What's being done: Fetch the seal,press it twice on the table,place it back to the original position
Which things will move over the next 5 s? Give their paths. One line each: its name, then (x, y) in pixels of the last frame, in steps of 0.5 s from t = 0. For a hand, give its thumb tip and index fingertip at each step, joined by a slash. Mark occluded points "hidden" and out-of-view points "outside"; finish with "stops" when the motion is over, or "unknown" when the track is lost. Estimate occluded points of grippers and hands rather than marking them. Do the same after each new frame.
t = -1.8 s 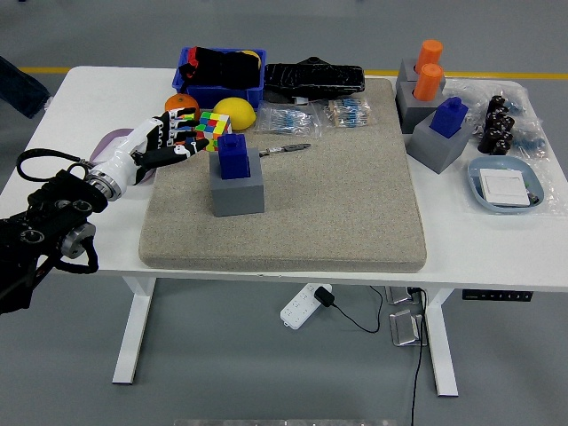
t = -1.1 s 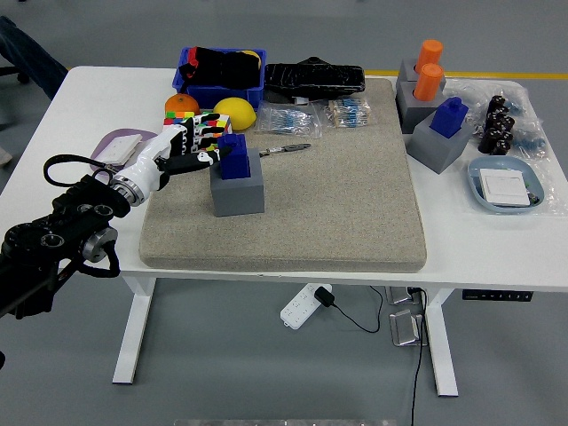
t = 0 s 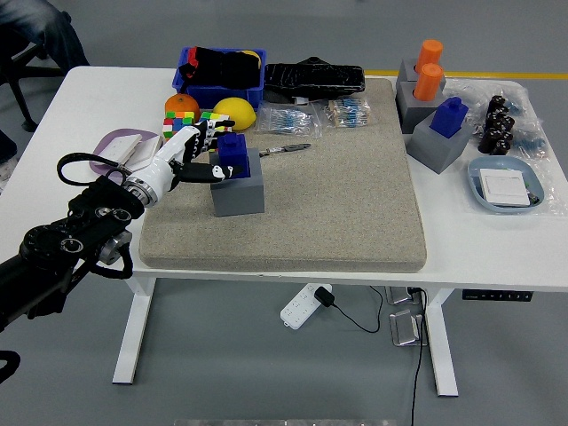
blue square seal: (233, 159) (233, 158) (233, 158) (236, 156) (239, 155) (215, 135) (185, 139) (180, 168) (187, 188) (192, 196) (201, 190)
black and white robot hand: (241, 170)/(234, 122) (239, 166)/(234, 127) (239, 164)/(234, 128) (242, 161)/(236, 126) (245, 160)/(239, 125) (221, 139)/(208, 104) (190, 141)/(177, 108) (186, 170)/(175, 139) (193, 190)/(183, 162) (197, 199)/(187, 170) (207, 193)/(199, 163)

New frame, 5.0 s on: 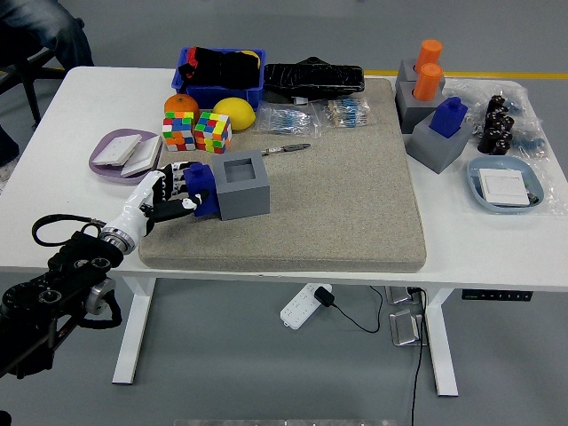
blue square seal: (201, 190) (191, 139) (221, 138) (232, 149) (238, 150) (238, 150) (238, 152) (237, 154) (236, 156) stops
black and white robot hand: (207, 193)/(199, 163) (197, 144)/(183, 112) (227, 145)/(215, 110) (237, 155)/(227, 121) (243, 156)/(232, 122) (243, 155)/(232, 122) (243, 158)/(232, 125) (244, 160)/(232, 127) (243, 161)/(231, 128) (244, 163)/(232, 130) (246, 166)/(233, 132)

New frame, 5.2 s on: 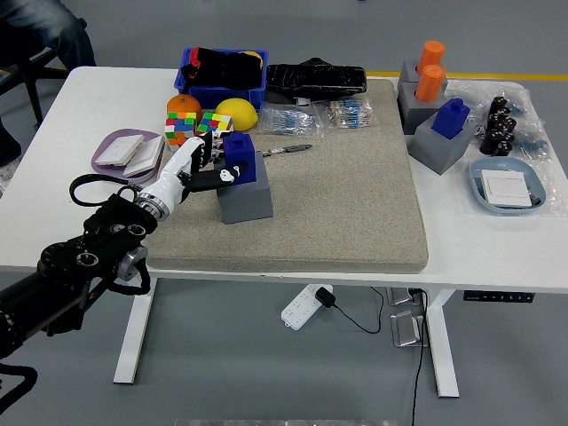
black and white robot hand: (246, 167)/(233, 132) (248, 172)/(240, 131) (252, 180)/(239, 130) (254, 171)/(241, 120) (226, 150)/(209, 99) (178, 129)/(156, 77) (138, 112)/(113, 60) (101, 103)/(72, 51) (81, 101)/(50, 51) (83, 108)/(53, 60) (76, 106)/(46, 57)

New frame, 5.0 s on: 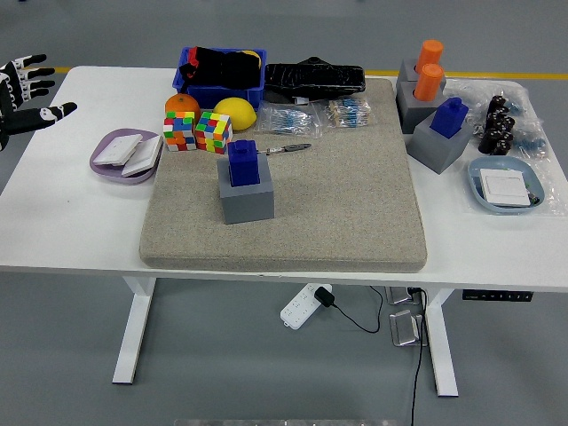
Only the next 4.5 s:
black and white robot hand: (76, 106)/(46, 57) (81, 109)/(52, 60) (82, 111)/(54, 63) (82, 114)/(55, 66) (85, 114)/(59, 67) (85, 114)/(60, 68) (86, 113)/(62, 68) stops

